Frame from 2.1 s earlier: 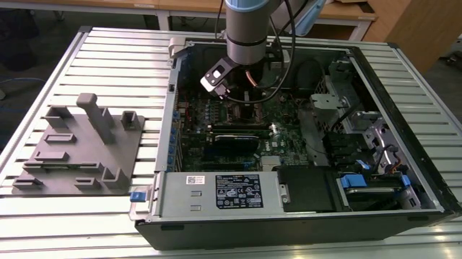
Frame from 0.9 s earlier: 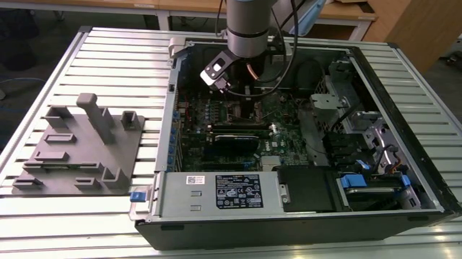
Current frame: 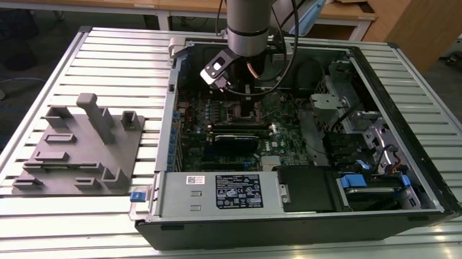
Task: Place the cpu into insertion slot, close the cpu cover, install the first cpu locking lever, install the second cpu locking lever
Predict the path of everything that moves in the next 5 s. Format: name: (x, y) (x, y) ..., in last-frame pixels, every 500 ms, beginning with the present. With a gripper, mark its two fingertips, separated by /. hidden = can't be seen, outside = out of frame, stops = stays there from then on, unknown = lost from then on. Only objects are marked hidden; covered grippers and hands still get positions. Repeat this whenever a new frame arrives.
gripper: (245, 118)/(243, 104) (245, 116)/(244, 107) (244, 114)/(244, 110) (244, 112)/(244, 111) stops

